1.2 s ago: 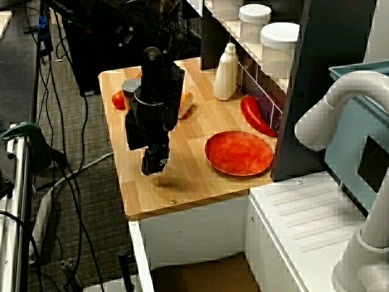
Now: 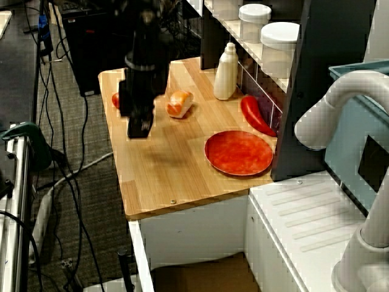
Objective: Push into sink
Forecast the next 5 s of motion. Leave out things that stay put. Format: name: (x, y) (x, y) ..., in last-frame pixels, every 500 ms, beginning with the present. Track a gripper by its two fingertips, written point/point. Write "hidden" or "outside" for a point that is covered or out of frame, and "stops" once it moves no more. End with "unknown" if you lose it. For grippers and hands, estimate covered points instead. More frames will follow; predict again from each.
can of beans: hidden hidden (137, 100) (137, 100) (137, 100) (137, 100) (137, 100) (137, 100) (137, 100) (138, 102) (143, 109)
black robot gripper: (133, 137)/(142, 136) (134, 99)/(142, 99) (135, 61)/(143, 61) (132, 66)/(139, 66) (128, 69)/(136, 70) (126, 71)/(133, 73) (123, 74)/(131, 75) (117, 79)/(124, 81) (114, 84)/(121, 85) (116, 87)/(123, 89) (119, 98)/(126, 101)

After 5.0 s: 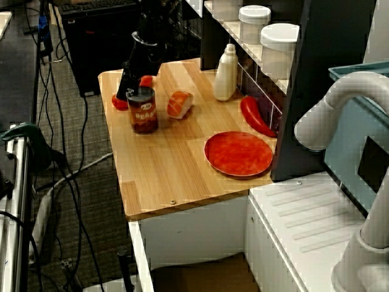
can of beans: (143, 109) (147, 124) (149, 127) (149, 127) (149, 127) (153, 130) (163, 148) (173, 176) (177, 189) hidden hidden
black robot gripper: (119, 98)/(126, 101) (113, 112)/(121, 115) (110, 117)/(118, 121) (112, 102)/(120, 104) (114, 94)/(122, 96) (123, 111)/(131, 114) (135, 137)/(143, 140) (135, 161)/(143, 165) (130, 172)/(138, 176) (129, 171)/(137, 175) (126, 170)/(135, 173)

